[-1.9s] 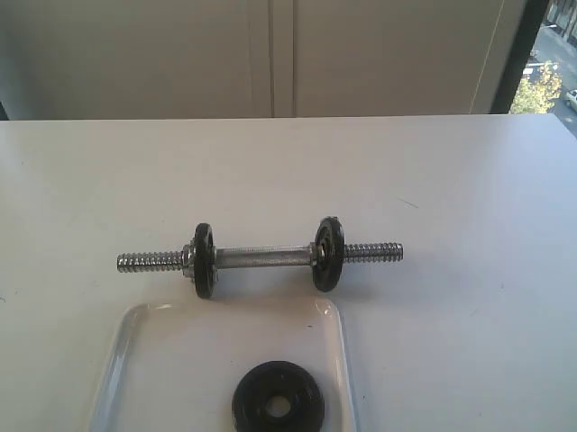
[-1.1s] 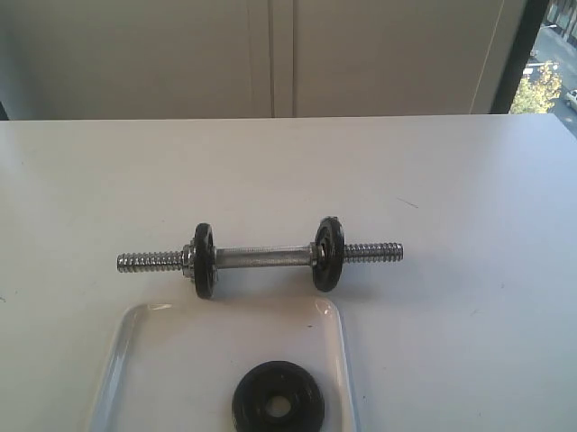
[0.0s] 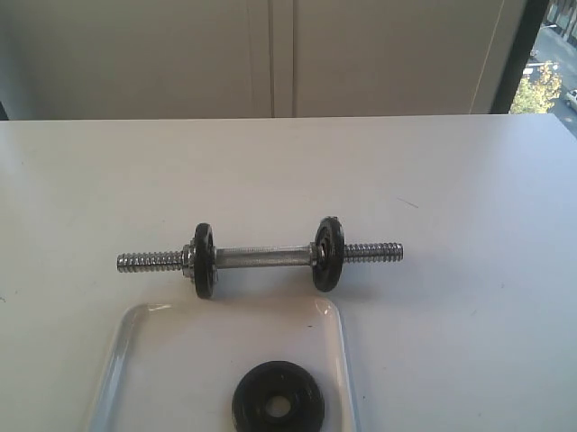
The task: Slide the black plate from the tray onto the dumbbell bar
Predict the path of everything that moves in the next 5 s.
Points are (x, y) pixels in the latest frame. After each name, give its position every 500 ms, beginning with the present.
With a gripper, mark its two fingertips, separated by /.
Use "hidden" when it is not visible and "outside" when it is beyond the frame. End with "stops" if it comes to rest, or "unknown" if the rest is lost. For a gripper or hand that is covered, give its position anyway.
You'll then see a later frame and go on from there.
robot's left gripper: outside outside outside outside outside outside (23, 201)/(27, 202) (210, 227)/(213, 228) (276, 220)/(277, 222) (291, 226)/(293, 249) (293, 237)/(298, 278)

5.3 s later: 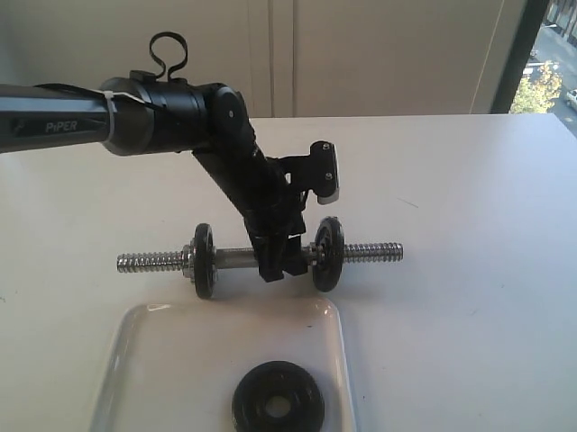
chrome dumbbell bar with plates: (263, 257) (263, 257) (263, 257) (263, 257) (262, 255) (259, 254) (250, 253) (240, 251) (231, 250) stops
robot's left gripper: (297, 234)/(304, 275) (297, 244)/(306, 284) (298, 248)/(305, 281) (299, 259)/(303, 281) (297, 257)/(304, 278) (295, 252)/(303, 273) (282, 252)/(289, 273) (275, 241)/(282, 262) (263, 241)/(271, 262) stops

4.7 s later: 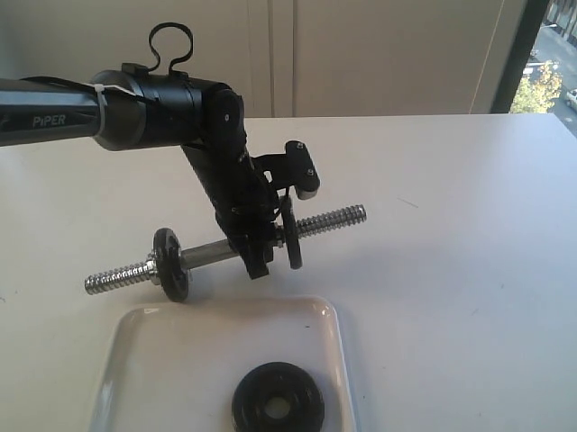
robot's right gripper: outside outside outside outside outside (555, 289)/(555, 289) (327, 343)/(327, 343) (275, 383)/(278, 378) outside/(300, 342) outside/(300, 356) outside/(303, 370)

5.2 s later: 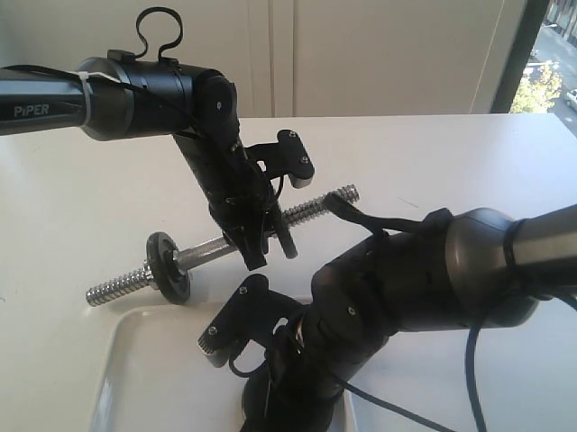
black weight plate: (287, 403) (305, 370) (323, 337) (381, 237) (391, 194) (386, 194) (382, 195) (380, 189) (378, 190) (376, 197) (371, 207)
robot's left gripper: (257, 232)/(267, 252) (257, 232)/(267, 252) (257, 232)/(267, 252) (256, 233)/(266, 253) (256, 233)/(266, 253) (258, 235)/(268, 256) (264, 241)/(274, 261) (263, 242)/(272, 263) stops
robot's right gripper: outside/(306, 372) outside/(311, 380) (297, 380)/(347, 306) (358, 257)/(417, 226) (352, 195)/(380, 207) (372, 178)/(395, 205) (362, 176)/(384, 205) (362, 174)/(384, 203) (361, 173)/(384, 202) (357, 183)/(379, 213) (355, 191)/(375, 223)

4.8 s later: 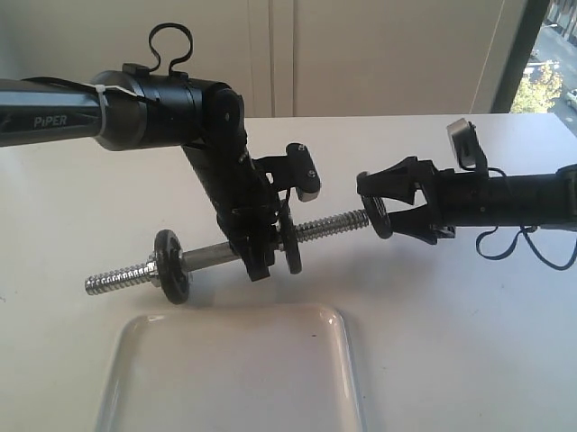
black weight plate: (375, 205) (365, 209) (367, 201) (369, 193) (371, 191) (369, 208) (369, 199) (385, 186) (380, 172) (362, 172) (360, 170)
robot's left gripper: (263, 244)/(271, 264) (263, 244)/(271, 264) (264, 239)/(274, 259) (267, 239)/(279, 258) (266, 238)/(278, 257) (267, 237)/(279, 256) (260, 227)/(273, 246) (263, 223)/(276, 241) stops
robot's right gripper: (357, 190)/(378, 221) (347, 191)/(368, 224) (348, 180)/(368, 213) (349, 167)/(369, 201) (353, 172)/(372, 208) (354, 187)/(371, 230) (348, 176)/(362, 222) (369, 163)/(384, 208) (359, 150)/(375, 193) (343, 149)/(360, 191) (341, 147)/(359, 189)

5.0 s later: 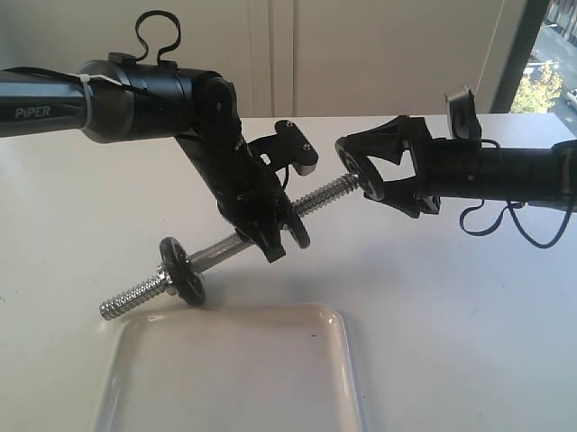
chrome dumbbell bar with plates: (234, 245) (234, 246) (234, 245) (229, 246) (226, 252) (222, 259) (219, 266) stops
black weight plate: (360, 170) (360, 181) (321, 199) (298, 213) (297, 225) (296, 237) (295, 248) (295, 248) (295, 248) (293, 245) (291, 240)
robot's left gripper: (266, 227)/(280, 245) (266, 226)/(280, 244) (265, 227)/(279, 245) (263, 228)/(277, 246) (263, 229)/(277, 246) (264, 229)/(278, 247) (255, 258)/(265, 277) (255, 258)/(266, 277) (256, 258)/(266, 277) (256, 241)/(272, 273) (250, 231)/(266, 269)
robot's right gripper: (341, 147)/(359, 189) (338, 160)/(358, 201) (292, 181)/(318, 218) (270, 194)/(297, 232) (276, 199)/(305, 234) (318, 171)/(338, 209) (376, 155)/(391, 203) (391, 167)/(392, 170) (419, 55)/(419, 55) (432, 48)/(433, 48) (432, 49)/(432, 49)

